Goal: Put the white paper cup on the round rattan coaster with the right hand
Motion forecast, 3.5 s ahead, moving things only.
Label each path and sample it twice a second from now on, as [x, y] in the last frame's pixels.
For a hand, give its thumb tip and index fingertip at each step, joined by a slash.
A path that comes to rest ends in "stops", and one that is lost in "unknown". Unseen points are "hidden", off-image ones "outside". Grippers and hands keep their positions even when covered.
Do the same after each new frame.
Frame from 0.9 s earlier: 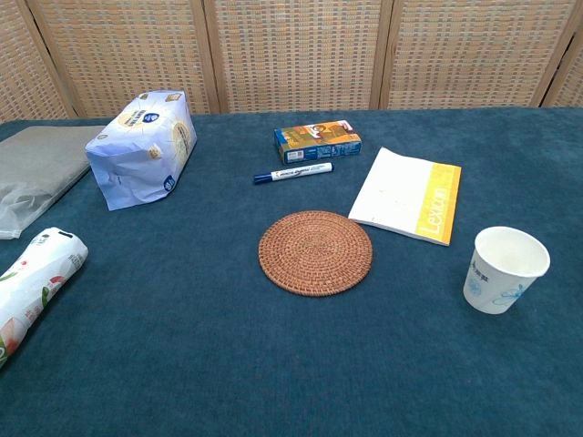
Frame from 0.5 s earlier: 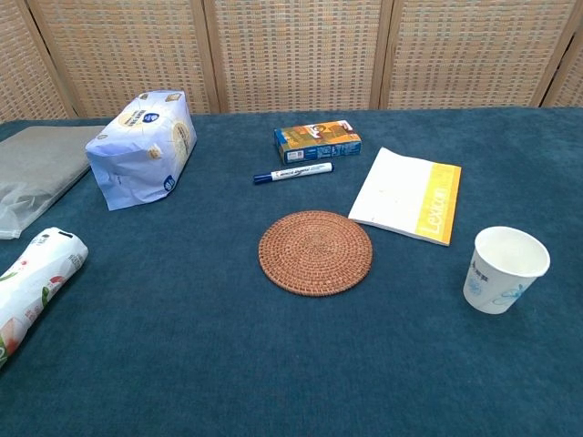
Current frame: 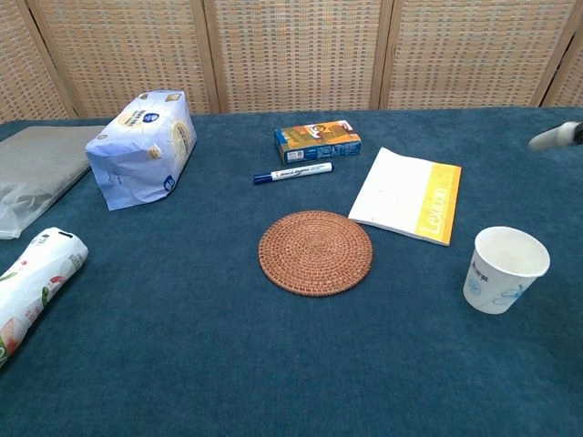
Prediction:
white paper cup: [504, 269] [504, 269] [512, 270] [452, 221] [363, 213] [323, 222] stops
five-fingered robot hand: [581, 249]/[529, 146] [526, 291]/[452, 200] [516, 287]/[489, 245] [453, 232]/[433, 194] [359, 222]/[340, 188] [318, 231]/[297, 197] [314, 227]/[267, 159] [400, 183]/[336, 84]

